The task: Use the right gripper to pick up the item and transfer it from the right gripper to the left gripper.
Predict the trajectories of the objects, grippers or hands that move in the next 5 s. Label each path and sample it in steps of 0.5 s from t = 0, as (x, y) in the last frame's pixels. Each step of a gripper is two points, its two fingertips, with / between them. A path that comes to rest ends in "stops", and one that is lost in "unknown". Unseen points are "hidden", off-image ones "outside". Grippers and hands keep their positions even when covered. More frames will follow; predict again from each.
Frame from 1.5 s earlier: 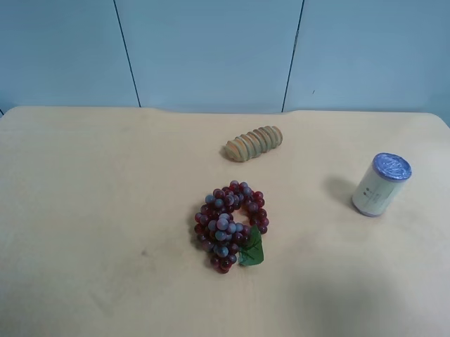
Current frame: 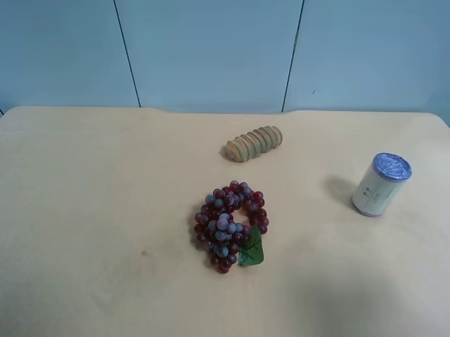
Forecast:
right gripper: outside outside outside outside (413, 142)/(449, 150) (401, 159)/(449, 167) (386, 162)/(440, 169) (370, 164)/(430, 171) (364, 170)/(421, 177) (358, 177)/(413, 184) (358, 179)/(408, 187)

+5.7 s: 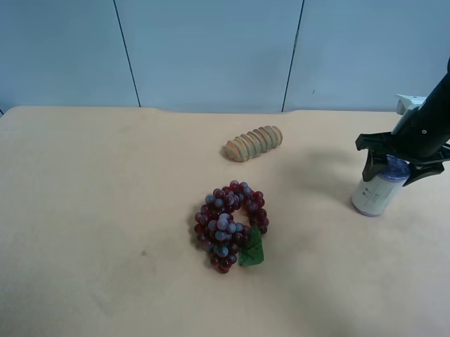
white roll with purple ends: (380, 185) (385, 175) (374, 164) (336, 150) (292, 135) (264, 138) (237, 141) (231, 143) stops
left gripper: outside outside outside outside outside outside outside outside (93, 152)/(56, 171) (110, 149)/(84, 173) (139, 144)/(129, 175)
right gripper: (366, 180)/(404, 186) (371, 170)/(409, 176) (361, 156)/(398, 165) (328, 136)/(360, 153) (291, 115)/(317, 139) (266, 117)/(288, 143) (241, 119)/(259, 148) (236, 122)/(253, 151) stops

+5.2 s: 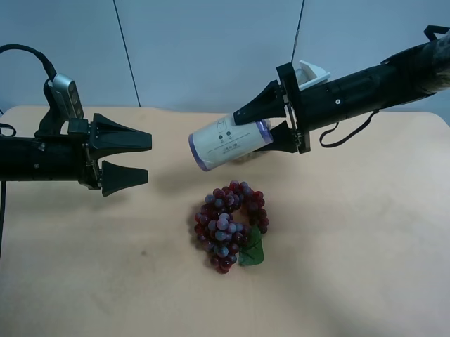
white roll with purple ends: (230, 140) (213, 136) (212, 136) (210, 137) (207, 136) (207, 135) (207, 135) (207, 135) (206, 135) (209, 129) (210, 127)
left gripper: (151, 142)/(148, 176) (163, 139)/(158, 174) (191, 125)/(184, 159) (191, 126)/(184, 159) (191, 134)/(183, 165) (193, 131)/(186, 166) (193, 128)/(186, 164) (193, 126)/(186, 164) (193, 122)/(186, 159) (194, 114)/(187, 153) (193, 110)/(186, 147)
right gripper: (235, 119)/(252, 148) (219, 114)/(236, 145) (219, 114)/(235, 145) (216, 115)/(232, 146) (212, 112)/(228, 145) (212, 110)/(228, 143) (212, 110)/(229, 143) (212, 110)/(229, 143) (212, 110)/(229, 143) (216, 105)/(231, 138) (217, 104)/(232, 136)

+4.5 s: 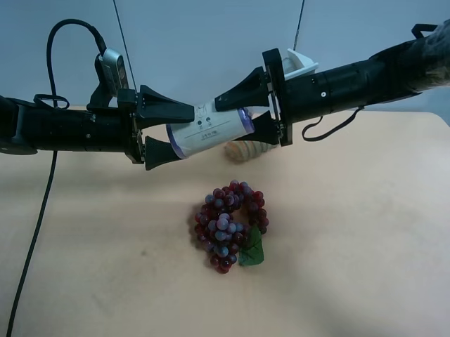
left gripper: (194, 114)/(187, 152) (193, 110)/(186, 147) (209, 114)/(201, 149) (207, 115)/(199, 147) (204, 117)/(196, 145) (203, 119)/(195, 144) (202, 118)/(195, 143) (202, 118)/(195, 144) (202, 119)/(195, 144) (202, 120)/(195, 145) (202, 123)/(194, 148)
right gripper: (216, 105)/(231, 138) (217, 104)/(232, 136) (216, 101)/(232, 135) (216, 101)/(232, 135) (216, 100)/(232, 134) (216, 98)/(231, 133) (224, 105)/(243, 133) (242, 121)/(270, 133) (290, 124)/(319, 128) (348, 122)/(376, 121) outside

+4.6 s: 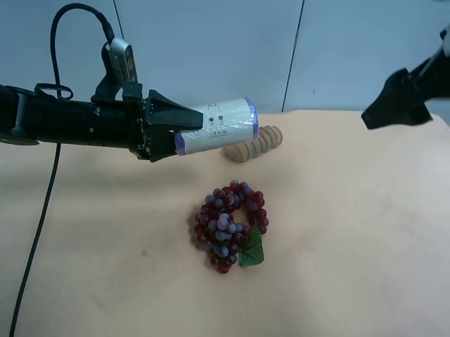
white roll with purple ends: (216, 126) (216, 130) (216, 133) (216, 137) (216, 138) (216, 138) (216, 139) (215, 142) (175, 140) (106, 155) (89, 163)
left gripper: (202, 121)/(195, 145) (202, 124)/(194, 149) (202, 127)/(194, 152) (202, 131)/(194, 154) (202, 132)/(193, 155) (202, 132)/(193, 155) (202, 133)/(193, 156) (202, 135)/(193, 157) (171, 134)/(159, 148) (112, 154)/(99, 156) (98, 163)/(91, 159)

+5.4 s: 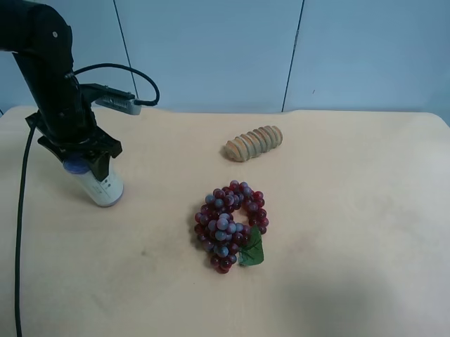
left gripper: (103, 179)/(98, 173) (104, 181)/(98, 174) (89, 164)/(81, 156) (74, 146)/(64, 139) (60, 128)/(46, 121) outside outside outside outside outside outside

